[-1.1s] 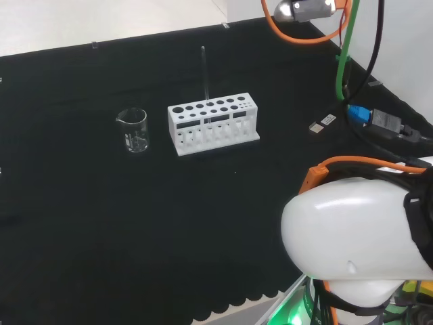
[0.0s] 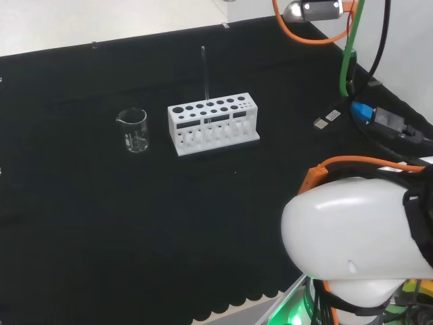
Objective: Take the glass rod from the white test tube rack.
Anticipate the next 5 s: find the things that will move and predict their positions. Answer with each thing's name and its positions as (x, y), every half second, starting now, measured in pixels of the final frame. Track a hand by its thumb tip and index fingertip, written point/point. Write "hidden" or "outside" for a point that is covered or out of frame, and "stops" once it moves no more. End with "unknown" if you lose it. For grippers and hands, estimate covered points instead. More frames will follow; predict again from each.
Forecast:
robot hand: outside outside outside (184, 0)/(192, 0) (177, 5)/(184, 0) (174, 14)/(180, 0) (177, 19)/(181, 0) (182, 28)/(183, 6) (188, 40)/(188, 20) (193, 49)/(193, 32) (194, 56)/(195, 41)

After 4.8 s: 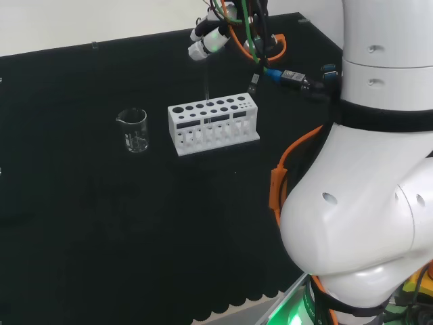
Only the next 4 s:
clear glass rod: (206, 89) (206, 89) (206, 89) (206, 89) (208, 89) (209, 90) (207, 87) (206, 80) (202, 66)
robot hand: (194, 53)/(194, 37) (195, 60)/(196, 47) (197, 63)/(197, 52) (200, 65)/(199, 56) (205, 67)/(203, 60) (209, 71)/(204, 63) (206, 70)/(201, 60) (205, 64)/(200, 53) (204, 51)/(198, 39)

